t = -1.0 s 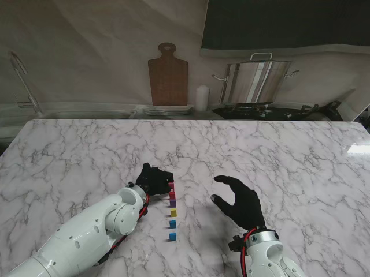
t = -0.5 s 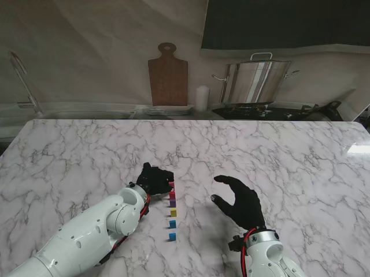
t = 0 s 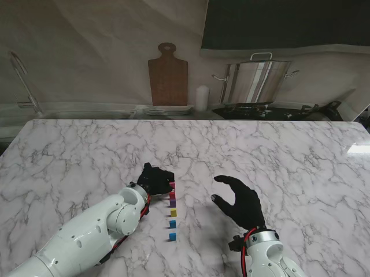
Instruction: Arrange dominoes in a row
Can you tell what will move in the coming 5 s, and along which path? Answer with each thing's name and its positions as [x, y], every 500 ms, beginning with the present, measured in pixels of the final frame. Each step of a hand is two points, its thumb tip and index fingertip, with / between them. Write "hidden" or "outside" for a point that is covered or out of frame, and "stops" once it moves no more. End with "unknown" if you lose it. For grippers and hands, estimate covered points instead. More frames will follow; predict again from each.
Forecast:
left hand: [172, 188]/[173, 181] [172, 189]/[173, 182] [172, 189]/[172, 181] [172, 190]/[172, 181] [172, 190]/[172, 181] [171, 191]/[171, 183] [170, 192]/[171, 183] [169, 192]/[171, 183] [168, 192]/[170, 184] [161, 192]/[161, 184] [148, 189]/[146, 174]

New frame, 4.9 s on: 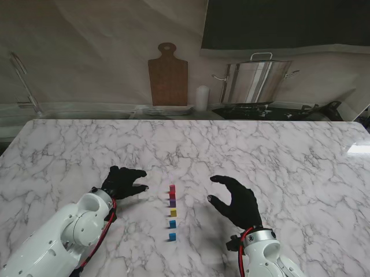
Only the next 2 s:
left hand: [148, 188]/[146, 174] [149, 199]/[145, 175] [154, 209]/[146, 181] [153, 210]/[145, 184] [153, 211]/[145, 184]
right hand: [208, 197]/[210, 178] [202, 200]/[204, 179] [196, 204]/[198, 178] [195, 208]/[197, 182] [194, 209]/[198, 181]

